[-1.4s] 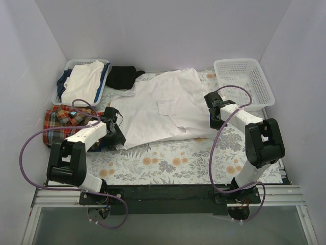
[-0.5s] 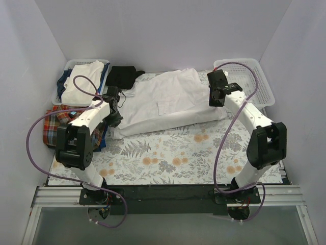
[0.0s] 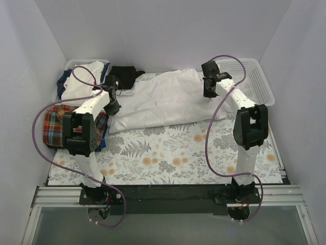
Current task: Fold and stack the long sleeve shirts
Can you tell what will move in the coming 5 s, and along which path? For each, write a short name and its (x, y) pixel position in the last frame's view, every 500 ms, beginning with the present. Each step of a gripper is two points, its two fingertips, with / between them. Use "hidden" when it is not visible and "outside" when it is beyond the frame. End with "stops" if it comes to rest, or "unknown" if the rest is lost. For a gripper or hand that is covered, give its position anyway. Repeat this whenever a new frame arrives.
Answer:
white long sleeve shirt: (168, 102) (167, 103) (167, 104) (167, 104) (167, 104) (167, 104) (166, 106) (167, 109) (172, 116) stops
robot's left gripper: (112, 115)/(114, 114) (114, 113)/(119, 111) (109, 120)/(116, 117) (106, 114)/(116, 108) (120, 124)/(131, 119) (112, 132)/(123, 127) (109, 132)/(120, 126) (108, 141)/(119, 135) (113, 124)/(126, 117) (158, 118)/(170, 117) (170, 121)/(180, 120)
robot's right gripper: (211, 96)/(211, 96) (217, 119)/(217, 119) (215, 108)/(215, 108) (213, 105)/(221, 106) (203, 121)/(208, 121) (204, 123)/(209, 123) (210, 124)/(214, 124) (214, 130)/(218, 130) (221, 142)/(227, 144) (220, 126)/(228, 128) (220, 126)/(228, 128)

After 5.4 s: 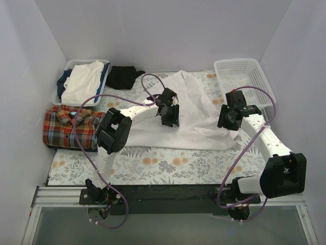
white long sleeve shirt: (173, 117) (173, 117) (173, 117) (173, 117) (173, 116) (174, 114) (174, 114) (174, 114) (174, 114) (175, 110) (177, 108)
robot's left gripper: (173, 126)/(179, 126) (174, 126)/(174, 126) (166, 119)/(169, 120) (165, 125)/(169, 125) (169, 127)/(170, 127) (163, 118)/(165, 118) (162, 120)/(169, 120) (163, 124)/(171, 124) (166, 124)/(167, 124) (162, 113)/(164, 114) (154, 96)/(160, 96)
robot's right gripper: (220, 126)/(228, 128) (220, 126)/(227, 128) (220, 126)/(227, 128) (220, 127)/(227, 129) (220, 128)/(227, 130) (218, 135)/(225, 136) (216, 144)/(222, 146) stops

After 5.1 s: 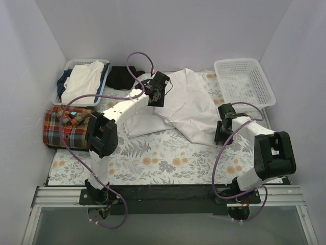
white long sleeve shirt: (178, 108) (179, 108) (177, 112) (175, 115) (175, 115) (175, 115) (175, 115) (175, 115) (175, 115) (175, 112) (175, 112)
robot's left gripper: (152, 104)/(159, 105) (130, 135)/(138, 134) (121, 136)/(125, 135) (114, 134)/(125, 128) (148, 118)/(161, 116) (163, 117)/(175, 117) (168, 123)/(175, 123) (168, 121)/(170, 121) (167, 96)/(168, 96) (169, 70)/(170, 70) (179, 70)/(181, 70)
robot's right gripper: (218, 143)/(223, 144) (221, 143)/(226, 144) (230, 143)/(235, 144) (234, 143)/(239, 145) (236, 132)/(243, 134) (230, 132)/(236, 134) (228, 131)/(234, 134) (228, 133)/(234, 135) (228, 132)/(234, 134) (225, 125)/(231, 128) (209, 125)/(214, 126)

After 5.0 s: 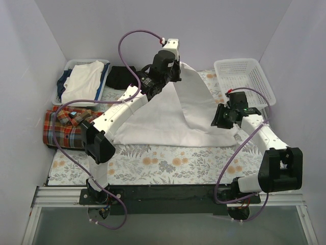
robot's left gripper: (178, 71)/(180, 71) (183, 66)/(185, 66) (185, 70)/(187, 71) (179, 85)/(180, 85) (164, 94)/(165, 94) (157, 120)/(158, 120) (155, 105)/(156, 105) (152, 104)/(154, 104) (153, 118)/(154, 118) (148, 134)/(149, 134) (148, 135)/(149, 135)
robot's right gripper: (212, 124)/(217, 126) (197, 128)/(200, 129) (196, 121)/(199, 122) (199, 126)/(203, 126) (218, 117)/(222, 118) (215, 112)/(219, 114) (205, 124)/(209, 125) (206, 130)/(209, 131) (208, 129)/(211, 130) (185, 109)/(193, 109) (187, 121)/(194, 120)

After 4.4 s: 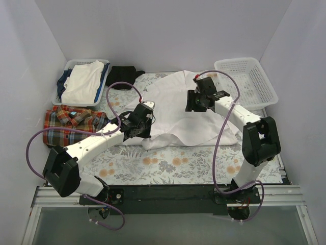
robot's left gripper: (148, 134)/(149, 134) (148, 135)/(149, 135) (149, 127)/(150, 127) (145, 113)/(147, 113) (148, 105)/(149, 105) (134, 123)/(146, 127) (122, 124)/(139, 123) (132, 137)/(141, 135) (135, 140)/(137, 139) (133, 123)/(135, 122) (122, 130)/(132, 128)
robot's right gripper: (187, 110)/(194, 110) (186, 121)/(194, 120) (193, 121)/(193, 121) (196, 115)/(196, 115) (195, 108)/(195, 108) (195, 117)/(203, 117) (200, 133)/(207, 133) (201, 133)/(207, 133) (201, 133)/(207, 133) (200, 133)/(206, 133) (200, 129)/(207, 130)

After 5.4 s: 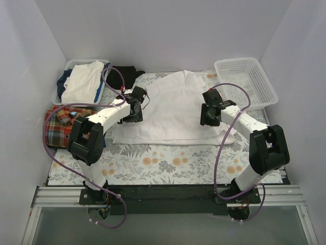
white long sleeve shirt: (175, 113) (175, 113) (175, 113) (175, 113) (175, 113) (175, 114) (174, 125) (175, 131) (176, 135) stops
robot's left gripper: (121, 123)/(134, 121) (126, 129)/(138, 128) (126, 134)/(138, 132) (125, 126)/(140, 124) (128, 134)/(143, 131) (128, 141)/(142, 137) (124, 155)/(139, 151) (124, 138)/(141, 134) (131, 126)/(145, 125) (131, 116)/(144, 115) (138, 120)/(147, 120)
robot's right gripper: (203, 124)/(211, 125) (214, 133)/(220, 134) (221, 135)/(227, 137) (217, 124)/(223, 125) (203, 133)/(210, 133) (202, 135)/(209, 135) (203, 148)/(210, 149) (208, 159)/(215, 159) (205, 134)/(211, 135) (203, 130)/(210, 131) (203, 130)/(210, 131)

